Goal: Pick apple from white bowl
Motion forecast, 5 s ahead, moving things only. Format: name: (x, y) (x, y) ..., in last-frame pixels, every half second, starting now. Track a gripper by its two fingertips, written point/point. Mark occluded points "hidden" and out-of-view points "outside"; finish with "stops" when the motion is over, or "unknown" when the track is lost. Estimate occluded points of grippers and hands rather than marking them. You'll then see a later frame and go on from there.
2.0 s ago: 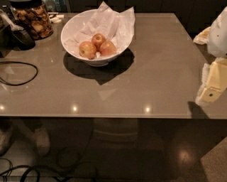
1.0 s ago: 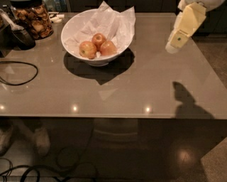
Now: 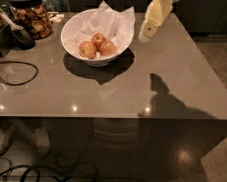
robot gripper: (143, 39)/(156, 2) (125, 34)/(138, 1) (121, 33)/(133, 1) (117, 31)/(128, 1) (114, 30)/(124, 1) (112, 31)/(121, 2) (109, 32)/(118, 3) (106, 34)/(115, 6) (104, 38)/(113, 10) (103, 40)/(112, 13) (103, 43)/(112, 16)

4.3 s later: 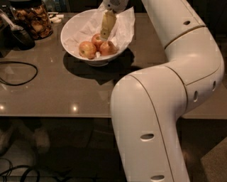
robot gripper: (103, 39)/(112, 12) (103, 42)/(112, 15) (103, 45)/(111, 19) (103, 47)/(112, 22) (104, 50)/(113, 25) (105, 52)/(114, 28) (105, 53)/(113, 30) (104, 55)/(113, 32) (104, 55)/(113, 34) (105, 56)/(112, 38) (105, 57)/(112, 41)

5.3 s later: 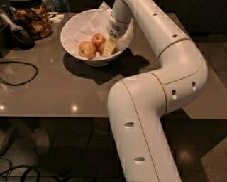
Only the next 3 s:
red-yellow apple: (107, 49) (107, 49) (107, 48) (107, 44) (107, 38) (106, 32) (104, 26)
robot gripper: (106, 57)/(111, 42) (105, 57)/(110, 42) (105, 55)/(110, 41) (105, 52)/(110, 37) (106, 47)/(110, 30) (106, 41)/(109, 23) (105, 37)/(107, 16)

